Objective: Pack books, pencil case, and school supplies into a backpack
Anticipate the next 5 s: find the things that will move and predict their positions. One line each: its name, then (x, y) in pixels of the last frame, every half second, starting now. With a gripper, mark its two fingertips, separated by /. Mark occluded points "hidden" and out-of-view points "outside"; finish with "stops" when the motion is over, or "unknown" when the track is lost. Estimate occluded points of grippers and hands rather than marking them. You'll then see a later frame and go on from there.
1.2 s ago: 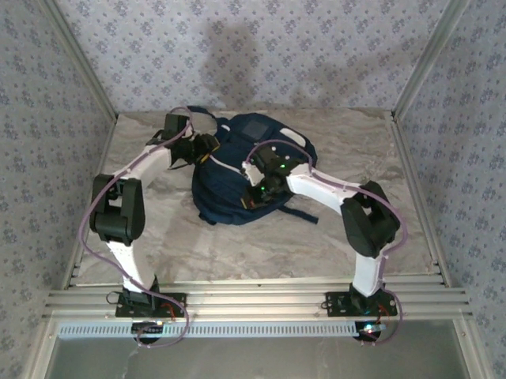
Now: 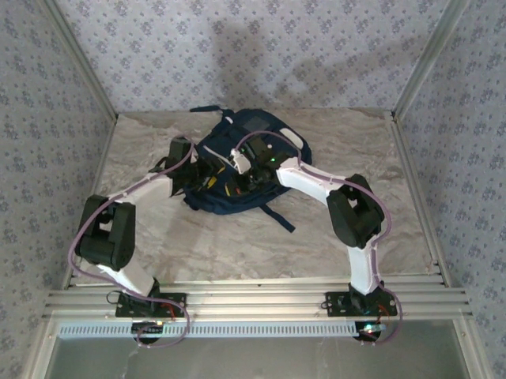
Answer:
left gripper: (209, 187)/(224, 168) (212, 188)/(223, 175) (214, 186)/(225, 175) (216, 185)/(227, 174) (218, 184)/(229, 174) (219, 182)/(230, 171) (215, 182)/(230, 164) (199, 165)/(213, 152) (130, 199)/(154, 190) (123, 201)/(164, 193) (128, 195)/(169, 186)
right gripper: (229, 195)/(239, 193) (232, 194)/(241, 193) (244, 193)/(250, 193) (255, 190)/(261, 191) (267, 185)/(272, 187) (279, 174)/(284, 178) (289, 168)/(293, 174) (335, 186)/(338, 197) (339, 182)/(344, 195) stops

